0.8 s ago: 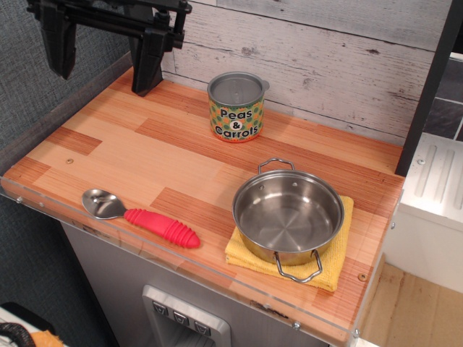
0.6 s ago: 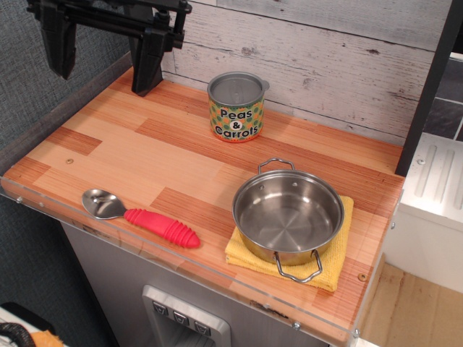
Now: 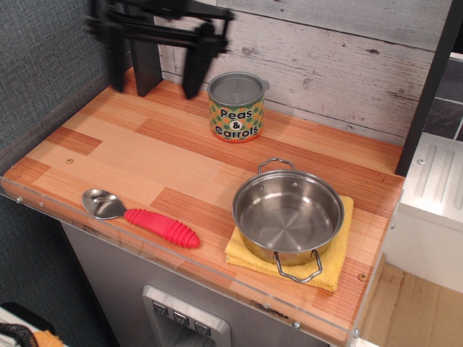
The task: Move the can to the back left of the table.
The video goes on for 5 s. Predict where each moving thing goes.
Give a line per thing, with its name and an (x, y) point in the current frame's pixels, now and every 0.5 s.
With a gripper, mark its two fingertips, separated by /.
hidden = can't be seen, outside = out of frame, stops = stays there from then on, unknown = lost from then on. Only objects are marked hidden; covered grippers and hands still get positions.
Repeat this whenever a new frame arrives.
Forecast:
peas and carrots can: (237, 107) (237, 107) (237, 107) (237, 107) (229, 107) (211, 108) (186, 109) (160, 110) (136, 111) (119, 110) (114, 109)
black robot gripper: (118, 91)/(189, 98) (197, 112)/(250, 105) (248, 116)/(290, 100) (266, 121)/(297, 100) (257, 127)/(280, 104) (240, 135)/(258, 111) (214, 139)/(232, 114) (187, 141)/(204, 115) (160, 143)/(177, 116) (145, 141)/(165, 114) (145, 129)/(169, 106)

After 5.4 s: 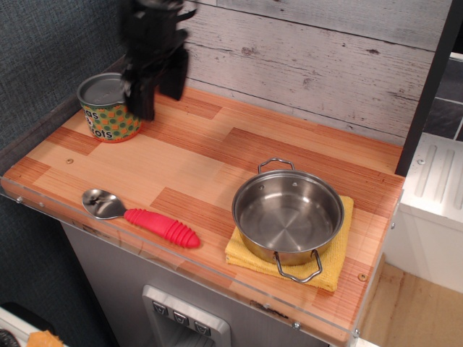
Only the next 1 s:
black robot gripper: (145, 119)/(173, 100) (168, 90)/(216, 84) (182, 72)/(242, 75)

